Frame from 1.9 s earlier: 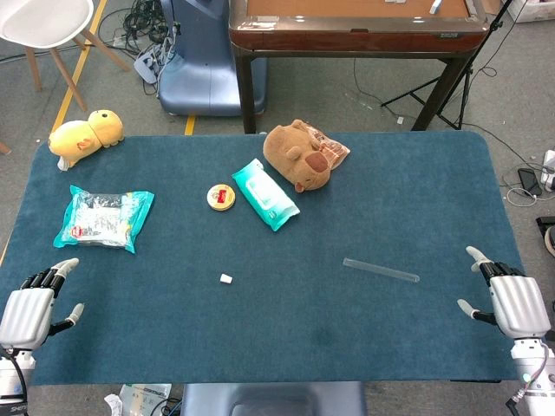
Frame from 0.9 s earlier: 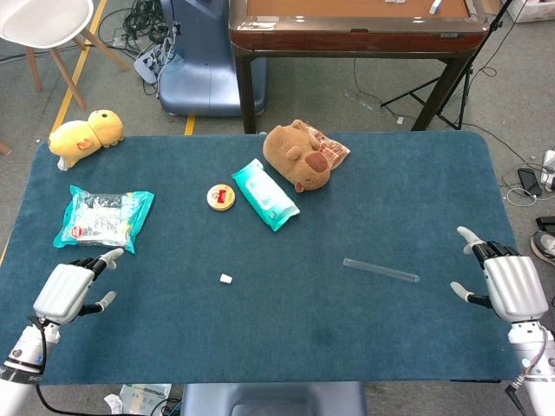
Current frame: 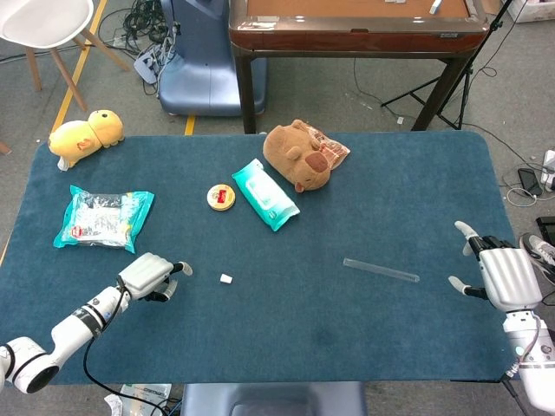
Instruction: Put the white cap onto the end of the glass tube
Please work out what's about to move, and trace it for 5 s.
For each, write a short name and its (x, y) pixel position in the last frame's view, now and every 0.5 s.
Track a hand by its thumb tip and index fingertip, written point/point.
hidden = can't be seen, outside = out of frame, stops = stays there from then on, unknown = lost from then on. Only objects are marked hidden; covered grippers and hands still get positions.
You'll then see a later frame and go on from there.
left robot hand: (175, 282)/(190, 273) (193, 283)/(209, 273) (199, 283)/(214, 274) (207, 287)/(222, 278) (213, 289)/(229, 281) (217, 289)/(233, 278) (222, 287)/(234, 271) (229, 288)/(238, 275) (232, 288)/(240, 276) stops
right robot hand: (449, 277)/(456, 223) (456, 281)/(464, 226) (457, 281)/(465, 226) (459, 282)/(467, 227) (463, 284)/(473, 229) (467, 286)/(479, 232) (467, 288)/(479, 233) (471, 290)/(483, 234) (473, 291)/(487, 237) stops

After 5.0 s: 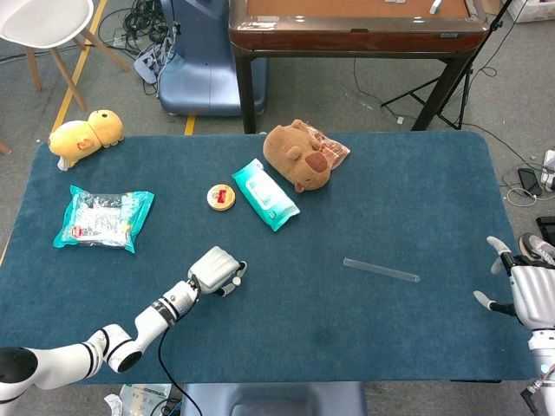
small white cap: (237, 281) (235, 281) (223, 275) (212, 277) (211, 284) (211, 286) (212, 286) (206, 276) (189, 245) (189, 228) (205, 232)
clear glass tube: (381, 270) (381, 270) (381, 270) (381, 270) (381, 270) (381, 270) (381, 271) (375, 269) (340, 254) (299, 250) (279, 250)
left robot hand: (234, 285)/(238, 276) (233, 285)/(237, 276) (221, 280)/(223, 270) (211, 282)/(212, 272) (209, 289)/(211, 279) (210, 291)/(211, 281) (210, 291)/(212, 281) (204, 281)/(205, 270) (187, 250)/(187, 239) (186, 234)/(186, 222) (203, 237)/(203, 225)
right robot hand: (474, 292)/(487, 237) (468, 290)/(480, 239) (432, 282)/(438, 248) (390, 276)/(392, 255) (375, 276)/(377, 258) (374, 275)/(377, 261) (374, 275)/(379, 265) (367, 273)/(372, 263) (330, 258)/(335, 247) (286, 254)/(290, 242) (266, 253)/(271, 240)

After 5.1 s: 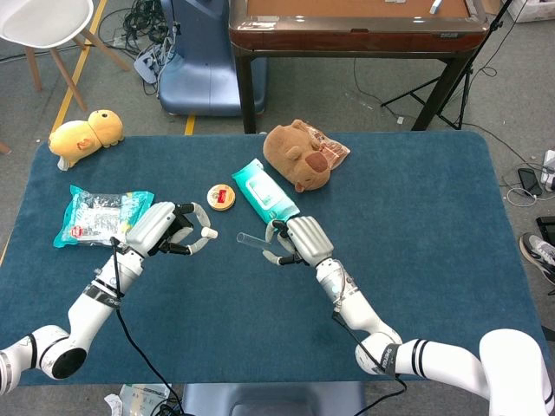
small white cap: (209, 233) (221, 235) (226, 237) (228, 239) (229, 239) (233, 242) (243, 251) (257, 256) (253, 260) stops
clear glass tube: (277, 250) (269, 251) (267, 251) (267, 252) (266, 253) (270, 253) (281, 255) (293, 259) (290, 264) stops
left robot hand: (206, 238)/(207, 226) (219, 240)/(220, 228) (223, 242)/(224, 230) (226, 244)/(227, 232) (228, 247)/(229, 232) (222, 247)/(231, 216) (211, 246)/(220, 204) (206, 249)/(213, 207) (204, 250)/(211, 208) (205, 250)/(212, 208) (183, 246)/(189, 209)
right robot hand: (264, 252)/(268, 240) (257, 255)/(261, 243) (255, 255)/(259, 243) (254, 255)/(258, 244) (252, 255)/(256, 244) (260, 257)/(264, 245) (277, 261)/(280, 250) (290, 264)/(292, 254) (284, 269)/(287, 259) (284, 273)/(283, 252) (315, 249)/(314, 225)

